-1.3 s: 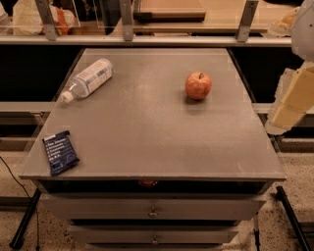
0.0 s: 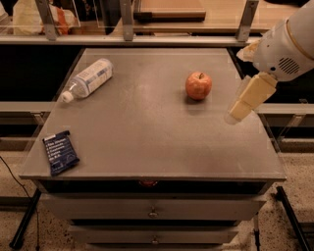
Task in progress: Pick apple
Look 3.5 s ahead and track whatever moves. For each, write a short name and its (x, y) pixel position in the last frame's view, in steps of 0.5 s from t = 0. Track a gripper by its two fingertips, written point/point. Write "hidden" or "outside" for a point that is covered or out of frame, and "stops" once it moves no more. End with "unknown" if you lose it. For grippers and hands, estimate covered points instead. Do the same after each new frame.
red apple: (198, 86) (198, 86) (198, 86) (198, 85) (198, 85) (198, 82) (199, 75) (200, 70)
robot gripper: (229, 121)/(238, 55) (223, 119)/(235, 56) (204, 112)/(227, 60) (195, 105)/(216, 65) (186, 98)/(204, 69) (181, 91)/(197, 69) (182, 83)/(198, 62) (184, 78)/(199, 56)

